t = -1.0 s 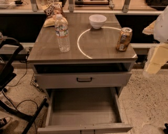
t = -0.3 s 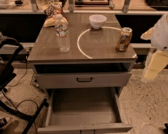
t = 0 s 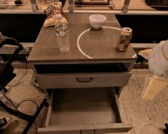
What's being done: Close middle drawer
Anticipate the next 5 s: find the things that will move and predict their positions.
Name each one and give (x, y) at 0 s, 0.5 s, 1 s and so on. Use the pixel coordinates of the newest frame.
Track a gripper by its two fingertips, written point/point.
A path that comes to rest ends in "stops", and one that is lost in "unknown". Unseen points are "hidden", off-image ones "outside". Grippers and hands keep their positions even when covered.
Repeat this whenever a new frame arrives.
robot gripper: (139, 53)/(146, 98) (137, 70)/(143, 118) (136, 83)/(140, 131) (135, 91)/(140, 132) (133, 115)/(139, 133) outside outside outside outside outside outside

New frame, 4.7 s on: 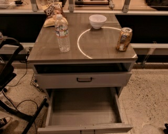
gray drawer with black handle: (84, 108) (84, 108) (84, 108) (84, 108) (84, 108) (84, 106) (84, 102) (84, 99) (84, 94) (83, 90) (83, 90)
robot gripper: outside outside outside outside outside (113, 130)/(113, 133) (108, 125)/(108, 129) (105, 121)/(106, 125) (101, 116)/(102, 119) (98, 111)/(98, 114) (96, 109)/(97, 112)

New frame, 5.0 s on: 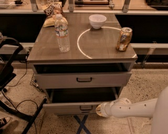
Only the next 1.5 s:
gray drawer with black handle: (83, 90) (83, 87) (83, 84) (83, 82)
robot gripper: (96, 109)/(97, 112) (95, 106)/(96, 109) (94, 102)/(95, 105) (94, 100)/(94, 103)

